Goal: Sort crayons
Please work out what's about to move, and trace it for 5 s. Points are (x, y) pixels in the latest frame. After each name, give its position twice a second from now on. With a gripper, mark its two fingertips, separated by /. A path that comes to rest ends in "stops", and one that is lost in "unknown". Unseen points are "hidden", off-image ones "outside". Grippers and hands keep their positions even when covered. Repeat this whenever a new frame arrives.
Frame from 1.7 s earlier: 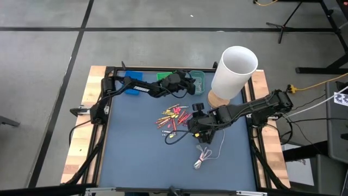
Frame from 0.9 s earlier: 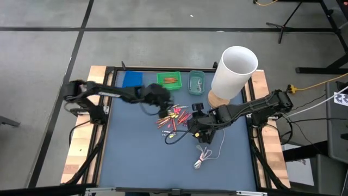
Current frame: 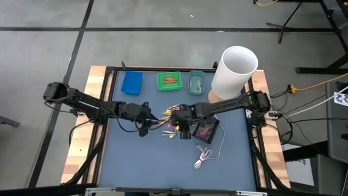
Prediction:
yellow crayon: (173, 106) (172, 107) (172, 108) (171, 107) (171, 106) (171, 102) (170, 99) stops
robot's left gripper: (159, 120)/(159, 123) (159, 120)/(159, 123) (159, 120)/(159, 123) (159, 120)/(159, 123) (159, 120)/(159, 123) (159, 120)/(159, 123) (159, 120)/(159, 123) (159, 119)/(159, 122) (159, 118)/(159, 121) (159, 112)/(159, 115) (160, 105)/(161, 107)
robot's right gripper: (179, 128)/(179, 122) (186, 116)/(186, 111) (190, 117)/(189, 111) (190, 117)/(189, 112) (190, 117)/(189, 114) (190, 115)/(189, 115) (186, 116)/(186, 115) (190, 129)/(190, 128) (207, 128)/(207, 128) stops

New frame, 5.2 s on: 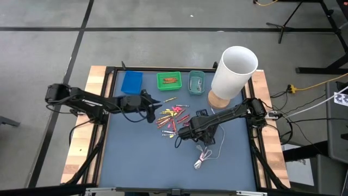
robot's left gripper: (161, 102)/(162, 105) (171, 97)/(172, 99) (170, 98)/(171, 100) (168, 100)/(169, 102) (168, 101)/(168, 101) (168, 98)/(168, 99) (158, 89)/(158, 90) (135, 83)/(136, 83) (131, 82)/(131, 82) stops
robot's right gripper: (209, 130)/(207, 124) (209, 129)/(208, 123) (202, 128)/(202, 122) (198, 127)/(198, 121) (192, 127)/(191, 120) (191, 127)/(191, 120) (191, 127)/(190, 120) (187, 123)/(187, 116) (180, 111)/(181, 105) (179, 105)/(180, 99) (181, 105)/(182, 100)

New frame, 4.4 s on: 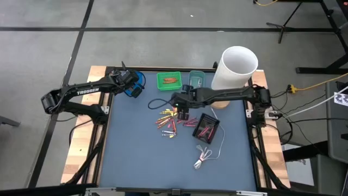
robot's left gripper: (131, 81)/(132, 82) (131, 81)/(133, 82) (131, 81)/(133, 82) (131, 81)/(133, 82) (137, 80)/(139, 82) (146, 88)/(147, 89) (148, 93)/(150, 95) (149, 93)/(150, 96) (149, 94)/(150, 96) (149, 94)/(150, 96) (151, 101)/(152, 103)
robot's right gripper: (179, 106)/(180, 100) (181, 105)/(182, 100) (182, 108)/(183, 103) (182, 108)/(183, 104) (182, 106)/(182, 106) (184, 106)/(184, 106) (185, 100)/(185, 99) (188, 89)/(189, 89) (192, 83)/(192, 82) stops

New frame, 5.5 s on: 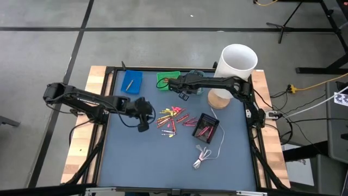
orange crayon: (162, 121) (162, 121) (162, 121) (162, 121) (162, 121) (164, 118) (164, 112) (167, 93) (168, 83) (169, 83) (170, 84)
robot's left gripper: (153, 115)/(153, 118) (155, 124)/(156, 127) (157, 121)/(157, 124) (157, 121)/(158, 124) (157, 123)/(157, 123) (158, 122)/(158, 122) (160, 113)/(160, 113) (165, 93)/(165, 93) (162, 82)/(162, 82) stops
robot's right gripper: (191, 86)/(193, 83) (185, 98)/(187, 94) (185, 113)/(186, 108) (185, 118)/(186, 113) (187, 117)/(188, 113) (188, 123)/(188, 118) (188, 124)/(188, 119) (186, 124)/(186, 120) (185, 124)/(185, 120) (185, 121)/(185, 117) (184, 116)/(183, 112)

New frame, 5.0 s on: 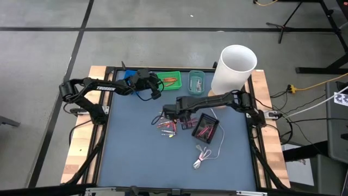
reddish pink crayon: hidden hidden hidden hidden hidden hidden hidden hidden (181, 128) (186, 140) hidden
robot's right gripper: (184, 116)/(183, 112) (187, 117)/(186, 112) (187, 115)/(186, 110) (185, 116)/(185, 112) (184, 117)/(183, 113) (183, 118)/(183, 114) (183, 118)/(182, 115) (184, 118)/(183, 117) (187, 122)/(187, 122) (188, 132)/(188, 132) (185, 142)/(185, 140)

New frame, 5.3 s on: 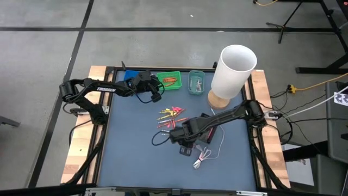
robot's right gripper: (186, 144)/(188, 139) (186, 144)/(190, 140) (190, 146)/(194, 143) (191, 144)/(195, 141) (194, 144)/(197, 141) (188, 149)/(191, 145) (189, 148)/(192, 145) (191, 144)/(194, 141) (193, 144)/(196, 140) (192, 147)/(194, 143) (192, 146)/(193, 145)

